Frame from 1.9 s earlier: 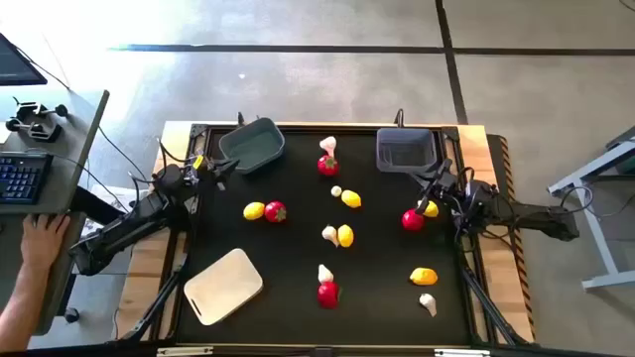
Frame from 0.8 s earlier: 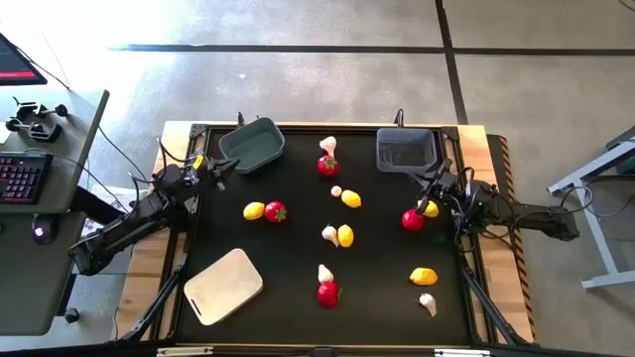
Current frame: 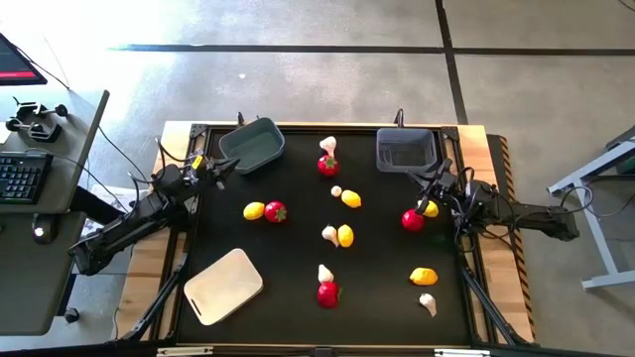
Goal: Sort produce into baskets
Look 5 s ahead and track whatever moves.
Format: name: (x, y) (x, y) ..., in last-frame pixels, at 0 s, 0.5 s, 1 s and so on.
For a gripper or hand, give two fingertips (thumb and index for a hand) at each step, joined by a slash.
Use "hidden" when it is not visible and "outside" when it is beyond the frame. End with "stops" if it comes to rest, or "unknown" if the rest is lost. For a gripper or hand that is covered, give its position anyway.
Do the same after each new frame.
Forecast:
red tomato with green stem: (276, 212) (276, 212) (276, 212) (276, 212) hidden hidden hidden hidden (264, 137) stops
left gripper: (239, 159)/(239, 161) (243, 170)/(243, 173) (258, 190)/(257, 194) (276, 203)/(269, 216) (277, 203)/(270, 218) (278, 203)/(272, 219) (278, 192)/(272, 210) (275, 165)/(269, 183) (272, 138)/(266, 157) stops

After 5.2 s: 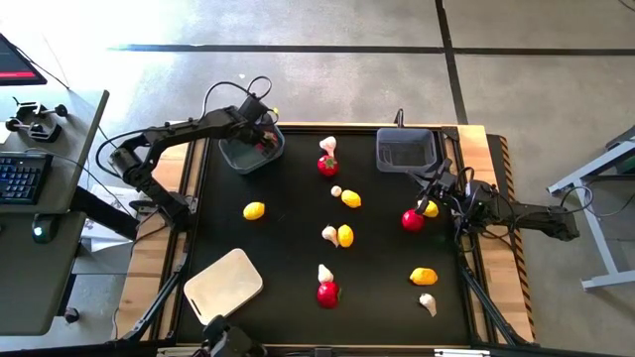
left gripper: (273, 136)/(268, 156) (275, 138)/(267, 157) (274, 136)/(265, 157) (286, 151)/(279, 168) (307, 179)/(305, 186) (308, 176)/(307, 179) (309, 177)/(308, 180) (309, 177)/(308, 180) (309, 176)/(308, 179) (305, 180)/(304, 183) (305, 180)/(304, 183)
right gripper: (409, 173)/(410, 176) (409, 173)/(410, 176) (409, 173)/(410, 176) (409, 173)/(410, 176) (409, 173)/(410, 176) (409, 173)/(410, 176) (406, 176)/(407, 179) (396, 178)/(392, 187) (371, 184)/(364, 201) (358, 188)/(350, 208) (354, 192)/(348, 205)

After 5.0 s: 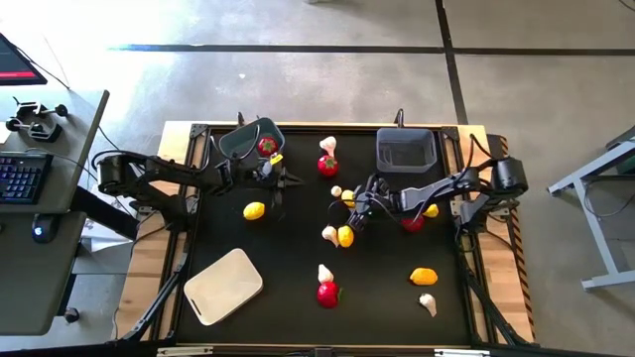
yellow lemon: (351, 199) (334, 195) (319, 191) (315, 192) (312, 196) (306, 200) (276, 229) (242, 269) (230, 283) stops
left gripper: (305, 180)/(304, 183) (307, 184)/(305, 187) (309, 186)/(307, 191) (310, 189)/(308, 194) (311, 193)/(308, 198) (305, 198)/(302, 204) (276, 226)/(271, 233) (245, 266)/(237, 274) (234, 278)/(226, 289) (237, 269)/(228, 281) (242, 257)/(234, 267)
right gripper: (354, 192)/(348, 205) (339, 189)/(334, 202) (325, 186)/(322, 199) (321, 186)/(319, 199) (319, 188)/(318, 204) (321, 182)/(321, 205) (328, 170)/(323, 192) (329, 173)/(324, 194) (328, 175)/(323, 195) (328, 187)/(324, 208) (328, 207)/(326, 229)

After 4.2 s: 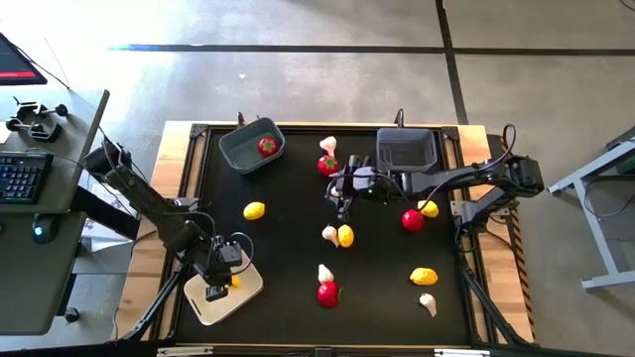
left gripper: (234, 277)/(225, 289) (239, 264)/(231, 275) (244, 252)/(236, 262) (249, 239)/(241, 249) (256, 224)/(252, 231) (266, 208)/(264, 212) stops
right gripper: (328, 175)/(323, 195) (328, 195)/(325, 216) (328, 216)/(326, 237) (328, 236)/(327, 258) (318, 261)/(326, 279) (320, 265)/(324, 284) (322, 268)/(325, 282) (315, 261)/(319, 273) (310, 238)/(313, 250) (309, 209)/(311, 221) (308, 179)/(308, 191)

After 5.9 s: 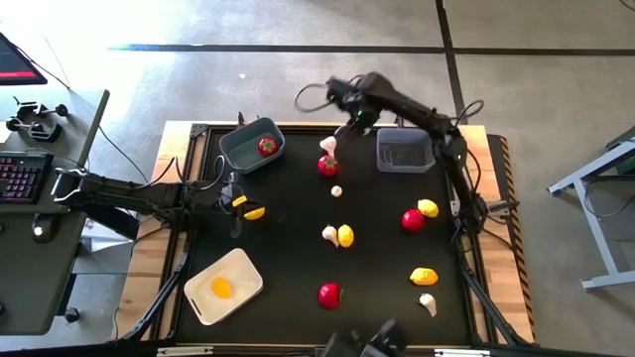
white garlic bulb: (342, 128) (380, 136) (390, 142) (390, 145) stops
red tomato: (413, 220) (413, 220) (413, 220) (413, 220) (413, 220) (413, 220) (413, 220) (409, 228) (397, 256) (395, 263) (395, 263)
yellow lemon: (428, 208) (428, 208) (428, 208) (428, 208) (428, 208) (428, 208) (428, 208) (428, 208) (427, 210) (414, 209) (357, 192)
left gripper: (266, 205)/(265, 208) (266, 203)/(265, 206) (266, 203)/(265, 206) (265, 204)/(264, 207) (266, 202)/(265, 205) (269, 189)/(268, 193) (275, 183)/(274, 186) (278, 188)/(277, 191) stops
right gripper: (340, 124)/(337, 135) (377, 134)/(378, 146) (384, 140)/(386, 152) (383, 142)/(387, 155) (382, 145)/(388, 158) (382, 151)/(387, 164) (393, 168)/(395, 183) (407, 186)/(409, 203) (418, 196)/(418, 212) (411, 201)/(409, 215) (357, 187)/(353, 197)
human hand on the right: outside outside outside outside outside outside outside (580, 148)/(572, 140) (543, 104)/(537, 102) (551, 37)/(546, 34) outside

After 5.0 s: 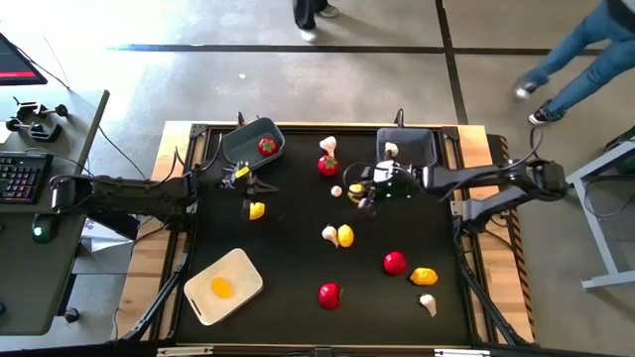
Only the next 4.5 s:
yellow lemon: (357, 192) (323, 181) (322, 168) (323, 163) (323, 163) (323, 162) (315, 170) (280, 210) (245, 250) (233, 276)
left gripper: (279, 188)/(278, 191) (290, 184)/(291, 193) (297, 166)/(302, 184) (305, 158)/(310, 177) (314, 156)/(319, 174) (317, 157)/(321, 172) (313, 167)/(316, 176) (281, 206)/(280, 216) (250, 245)/(243, 256) (239, 271)/(230, 282)
right gripper: (357, 187)/(353, 197) (326, 174)/(320, 185) (325, 158)/(319, 172) (328, 154)/(320, 167) (328, 154)/(320, 167) (328, 153)/(320, 166) (327, 151)/(320, 165) (330, 153)/(325, 163) (333, 155)/(330, 161) (334, 156)/(331, 160)

